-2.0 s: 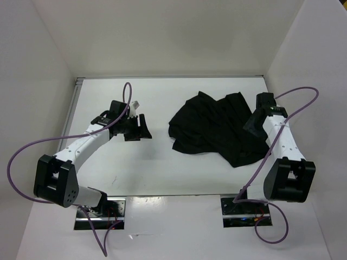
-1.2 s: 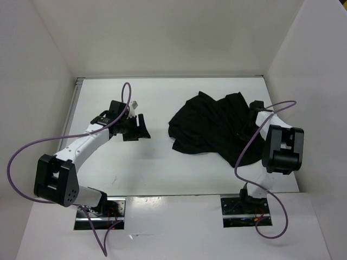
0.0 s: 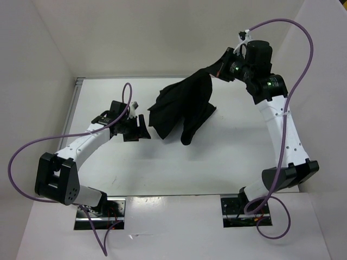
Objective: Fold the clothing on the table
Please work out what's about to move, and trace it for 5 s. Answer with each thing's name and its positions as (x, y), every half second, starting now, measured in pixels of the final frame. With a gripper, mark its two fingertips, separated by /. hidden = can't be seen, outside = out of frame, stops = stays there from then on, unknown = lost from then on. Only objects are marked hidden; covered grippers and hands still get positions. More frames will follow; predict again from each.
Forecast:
black pleated skirt: (183, 107) (187, 112) (179, 125) (177, 127) (177, 127) (178, 126) (179, 124) (181, 123) (183, 121) (185, 114) (187, 77)
robot's left gripper: (139, 139)/(150, 137) (139, 139)/(150, 137) (136, 140)/(147, 138) (136, 150)/(146, 148) (141, 154)/(151, 151) (152, 155)/(152, 155) (148, 146)/(148, 146) (148, 148)/(148, 148) (148, 142)/(148, 142) (151, 138)/(151, 138) (151, 68)/(151, 68)
robot's right gripper: (207, 69)/(207, 69) (206, 52)/(206, 52) (170, 135)/(176, 134) (202, 122)/(210, 124) (207, 121)/(214, 124) (208, 121)/(215, 123) (208, 145)/(217, 147) (205, 150)/(211, 153) (214, 140)/(214, 140) (222, 137)/(222, 137) (229, 66)/(229, 66)

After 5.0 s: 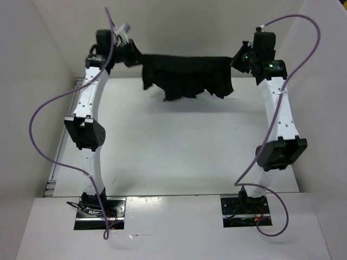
black pleated skirt: (187, 74) (183, 103) (180, 124) (180, 109) (180, 90) (181, 135) (181, 135) (181, 135) (181, 135) (183, 135) (186, 135)
robot's left gripper: (149, 61)/(149, 61) (146, 108)/(146, 108) (137, 102)/(137, 102) (146, 86)/(146, 86) (145, 94)/(145, 94) (141, 139)/(148, 135) (141, 144)/(150, 139) (140, 163)/(151, 159) (143, 169)/(150, 167) (142, 170)/(148, 168) (156, 170)/(156, 170)
robot's right gripper: (230, 63)/(230, 63) (227, 95)/(227, 95) (241, 93)/(241, 93) (219, 81)/(219, 81) (224, 91)/(224, 91) (218, 133)/(223, 136) (212, 139)/(217, 141) (217, 145)/(222, 147) (222, 145)/(227, 147) (223, 144)/(228, 147) (219, 153)/(224, 156)

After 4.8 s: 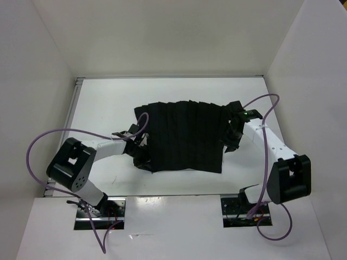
black pleated skirt: (184, 135) (187, 134) (186, 132) (185, 131) (185, 128) (182, 105) (180, 130) (180, 141) (182, 137) (185, 131) (190, 129)
robot's left gripper: (152, 170)/(153, 170) (154, 166)/(154, 166) (151, 159)/(151, 159) (151, 160)/(151, 160) (150, 159)/(150, 159) (151, 124)/(151, 124) (143, 138)/(143, 138) (147, 131)/(147, 131) (147, 124)/(147, 124) (147, 138)/(147, 138) (154, 118)/(154, 118)
robot's right gripper: (220, 149)/(225, 151) (218, 159)/(224, 162) (215, 158)/(221, 161) (212, 166)/(217, 168) (213, 168)/(213, 168) (217, 119)/(217, 119) (220, 142)/(220, 142) (215, 126)/(215, 126) (221, 122)/(221, 122) (222, 146)/(222, 146) (220, 128)/(220, 128)

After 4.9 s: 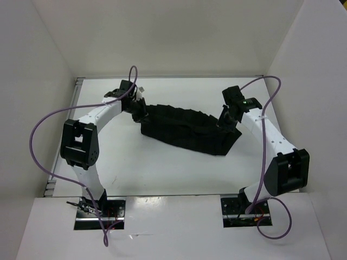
black pleated skirt: (190, 129) (190, 126) (191, 123) (191, 122) (188, 128) (186, 131) (185, 133) (183, 135) (182, 135) (180, 135) (179, 135)
robot's left gripper: (153, 122)/(153, 122) (155, 112)/(160, 109) (150, 92)/(155, 89) (162, 112)/(162, 112) (157, 124)/(157, 124) (152, 133)/(152, 133) (157, 114)/(157, 114) (157, 120)/(157, 120) (153, 122)/(153, 122) (154, 122)/(154, 122) (179, 129)/(180, 129)
robot's right gripper: (220, 131)/(220, 131) (224, 125)/(226, 126) (228, 94)/(236, 99) (212, 123)/(213, 123) (210, 129)/(212, 129) (210, 132)/(216, 133) (213, 131)/(226, 135) (223, 135)/(235, 142) (218, 134)/(228, 142) (214, 138)/(215, 138) (213, 139)/(213, 139)

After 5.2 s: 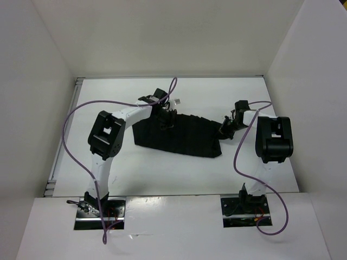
black pleated skirt: (178, 135) (182, 132) (175, 122) (173, 121) (171, 120) (168, 118) (161, 115) (157, 116) (153, 117) (153, 118) (149, 121)
robot's left gripper: (179, 135)/(179, 135) (181, 130)/(181, 130) (184, 127)/(184, 127) (163, 108)/(166, 107) (133, 116)/(133, 116) (136, 125)/(136, 125) (142, 126)/(142, 126) (133, 124)/(133, 124) (128, 101)/(128, 101) (143, 114)/(143, 114) (140, 138)/(140, 138)
robot's right gripper: (213, 139)/(213, 139) (215, 134)/(215, 134) (191, 109)/(191, 109) (188, 108)/(188, 108) (187, 103)/(187, 103) (178, 102)/(178, 102) (150, 104)/(150, 104) (132, 107)/(140, 109) (155, 87)/(165, 88) (189, 114)/(200, 114) (190, 118)/(201, 118)

